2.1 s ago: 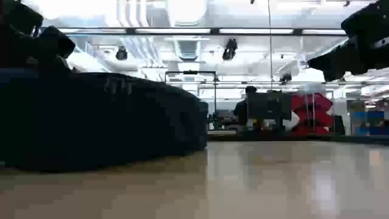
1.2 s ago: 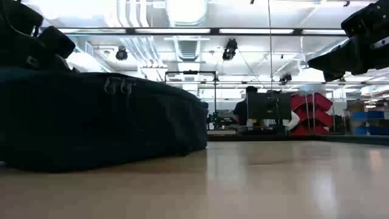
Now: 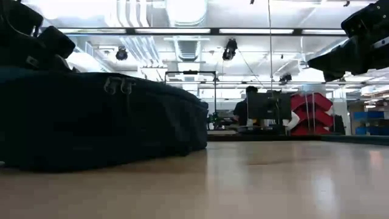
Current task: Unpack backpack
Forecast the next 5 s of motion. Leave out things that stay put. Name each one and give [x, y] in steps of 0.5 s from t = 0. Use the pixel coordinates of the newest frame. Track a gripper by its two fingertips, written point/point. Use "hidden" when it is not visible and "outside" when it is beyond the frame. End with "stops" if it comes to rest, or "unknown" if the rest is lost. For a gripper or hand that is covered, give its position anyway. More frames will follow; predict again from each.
dark blue zippered backpack: [94, 120] [94, 120] [94, 120] [94, 120] [94, 120] [101, 120] [137, 116] [172, 112] [219, 111] [272, 114] [272, 114]
left gripper: [100, 91]/[97, 93] [100, 91]/[97, 93] [100, 91]/[97, 93] [100, 91]/[97, 93] [100, 91]/[97, 93] [100, 91]/[97, 93] [100, 91]/[97, 93] [100, 91]/[97, 93] [100, 91]/[97, 93] [101, 87]/[98, 90] [98, 67]/[97, 71]
right gripper: [308, 62]/[309, 66] [308, 62]/[309, 66] [279, 55]/[281, 59] [231, 43]/[234, 47] [183, 43]/[186, 46] [145, 80]/[150, 81] [159, 72]/[164, 74] [173, 65]/[178, 67] [213, 68]/[218, 71] [276, 69]/[284, 71] [337, 57]/[354, 60]

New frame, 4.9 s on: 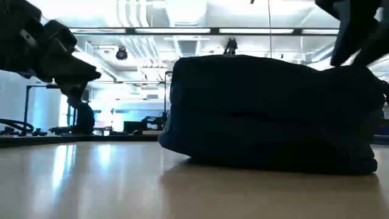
dark blue zippered backpack: [272, 114] [272, 114] [272, 114] [272, 114] [273, 114] [274, 114] [275, 114] [272, 115] [261, 118] stops
left gripper: [101, 74]/[98, 77] [86, 37]/[92, 46] [100, 21]/[109, 31] [122, 11]/[131, 21] [152, 9]/[159, 18] [194, 19]/[197, 27] [235, 29]/[235, 36] [260, 35]/[258, 42] outside [256, 60]/[252, 68] [254, 96]/[250, 101]
right gripper: [334, 65]/[353, 68] [352, 26]/[362, 29] [356, 34]/[364, 38] [356, 54]/[365, 60] [358, 67]/[367, 73] [361, 69]/[369, 74] [364, 72]/[372, 75] [346, 71]/[353, 73] [296, 64]/[301, 68] [289, 67]/[293, 71] [290, 80]/[295, 83]

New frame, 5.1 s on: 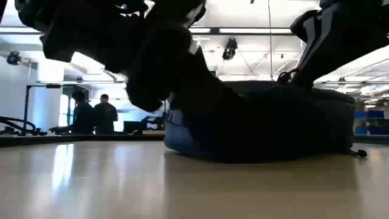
dark blue zippered backpack: [259, 120] [260, 118] [215, 111] [217, 109] [220, 110] [216, 112] [216, 113] [215, 118] [217, 117] [219, 116] [221, 116]
left gripper: [253, 108]/[249, 112] [219, 92]/[215, 96] [131, 79]/[128, 82] [126, 63]/[123, 67] [154, 36]/[150, 40] [199, 11]/[195, 13] [222, 33]/[219, 40] [233, 86]/[229, 90] [235, 83]/[231, 87] [237, 79]/[234, 83] [239, 76]/[236, 80]
right gripper: [290, 83]/[295, 86] [308, 86]/[313, 89] [336, 94]/[340, 98] [273, 55]/[278, 60] [255, 57]/[259, 62] [253, 78]/[258, 82] [253, 77]/[258, 81] [253, 75]/[257, 80] [264, 63]/[268, 68] [276, 52]/[280, 56] [287, 40]/[291, 44]

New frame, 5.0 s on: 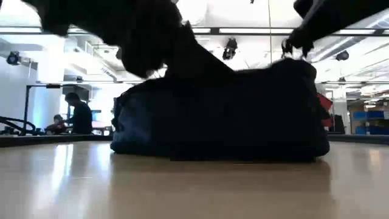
dark blue zippered backpack: [221, 116] [223, 119] [226, 120] [226, 120] [224, 122] [216, 105] [173, 107] [138, 109] [137, 112] [138, 114] [125, 99]
left gripper: [239, 76]/[236, 80] [251, 96]/[247, 100] [211, 75]/[207, 79] [280, 66]/[276, 72] [289, 116]/[286, 119] [177, 69]/[173, 73] outside outside [152, 62]/[148, 66] [151, 71]/[146, 74] [135, 30]/[131, 34]
right gripper: [287, 40]/[291, 44] [296, 51]/[300, 55] [320, 69]/[324, 74] [306, 63]/[310, 68] [313, 69]/[318, 73] [332, 87]/[336, 91] [258, 79]/[262, 83] [197, 71]/[201, 76] [188, 64]/[192, 68] [196, 58]/[200, 63] [236, 63]/[240, 67]

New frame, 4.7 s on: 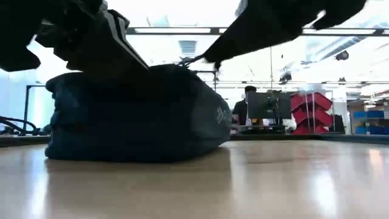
dark blue zippered backpack: [139, 114] [115, 88] [148, 92] [146, 94] [140, 92] [122, 84] [122, 82] [135, 85] [138, 89] [137, 94] [136, 101]
left gripper: [151, 71]/[147, 74] [125, 3]/[120, 7] [152, 26]/[148, 30] [153, 28]/[149, 32] [148, 25]/[143, 30] outside [126, 1]/[122, 5] [138, 5]/[134, 9] [144, 17]/[138, 22] [134, 31]/[125, 39] [114, 43]/[99, 55]
right gripper: [203, 55]/[207, 60] [258, 68]/[261, 72] [220, 38]/[224, 44] [196, 49]/[200, 55] [197, 63]/[201, 68] [234, 84]/[238, 87] [246, 81]/[249, 84] [211, 44]/[215, 49] [184, 15]/[188, 20] [176, 4]/[181, 8] [207, 68]/[211, 71]

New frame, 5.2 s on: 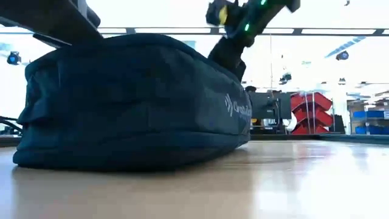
left gripper: [111, 49]/[94, 58] [106, 57]/[89, 70] [116, 49]/[98, 59] [148, 37]/[133, 41] [171, 46]/[162, 48] [170, 67]/[164, 69] [142, 80]/[136, 83] [116, 100]/[110, 103] [116, 123]/[110, 126] [119, 117]/[112, 120] [121, 111]/[115, 114]
right gripper: [207, 68]/[211, 71] [216, 95]/[221, 97] [221, 68]/[226, 70] [222, 58]/[226, 60] [223, 54]/[228, 57] [237, 61]/[242, 64] [232, 65]/[236, 68] [199, 83]/[207, 88] [177, 102]/[188, 108] [193, 62]/[201, 69] [210, 23]/[214, 30]

